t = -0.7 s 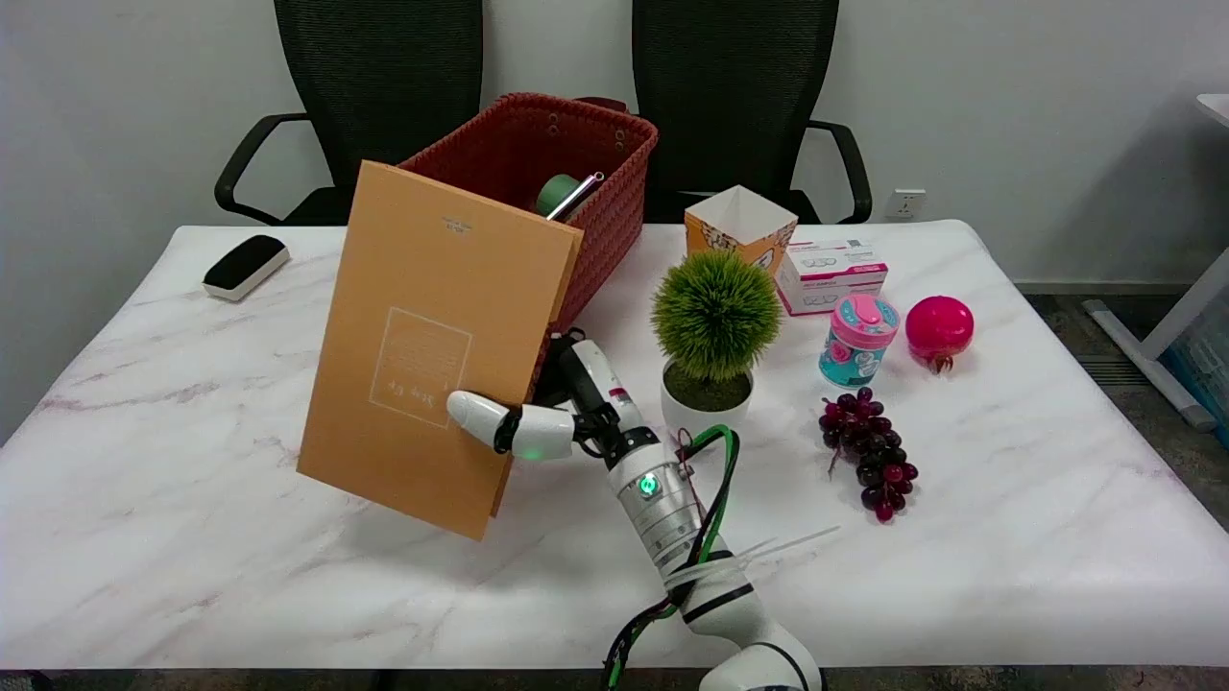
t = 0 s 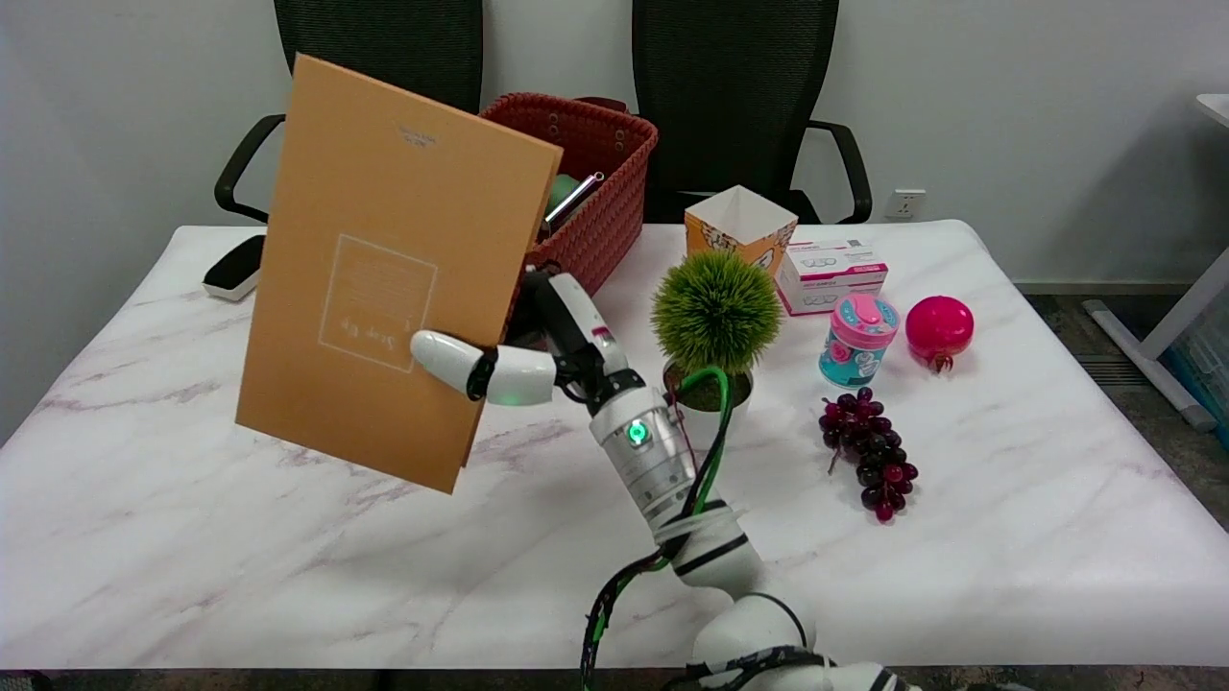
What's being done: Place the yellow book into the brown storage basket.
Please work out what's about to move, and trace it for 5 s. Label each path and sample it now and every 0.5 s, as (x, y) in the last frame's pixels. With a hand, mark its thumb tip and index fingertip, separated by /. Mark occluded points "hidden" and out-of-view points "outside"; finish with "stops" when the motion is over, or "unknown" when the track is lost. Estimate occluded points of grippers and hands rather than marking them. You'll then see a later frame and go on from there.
yellow book: (390, 274) (360, 174) (330, 73) (341, 42) (361, 17) (420, 8) (482, 6) (537, 7) (587, 12) (582, 27) (560, 45)
white robot hand: (417, 344)/(453, 288) (397, 231)/(440, 179) (376, 119)/(426, 71) outside outside outside outside outside outside (585, 11)/(601, 3) (570, 37)/(573, 19)

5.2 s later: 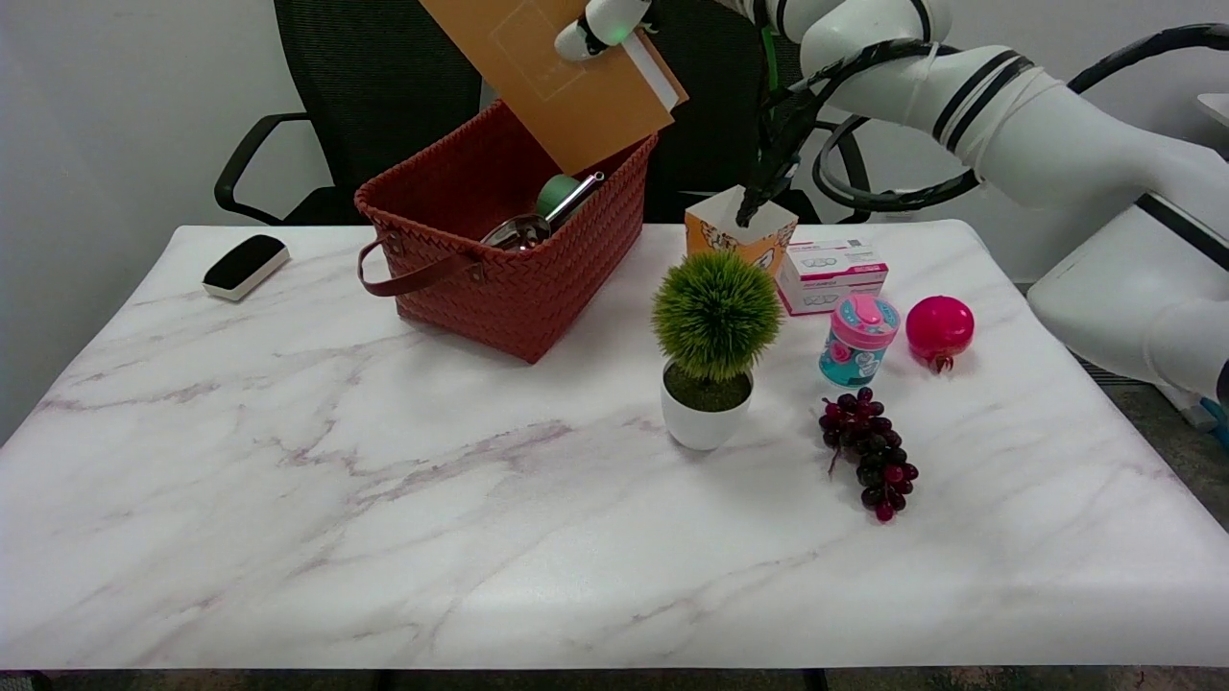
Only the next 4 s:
yellow book: (543, 50) (515, 59) (496, 76) (484, 97) (481, 141) (530, 165) (542, 173) (532, 186) (526, 194)
white robot hand: (559, 46)/(557, 27) (536, 60)/(531, 38) (527, 81)/(515, 50) (524, 104)/(504, 62) (529, 121)/(502, 63) (532, 127)/(494, 56) (546, 128)/(499, 39) (589, 114)/(572, 35) (613, 106)/(611, 33)

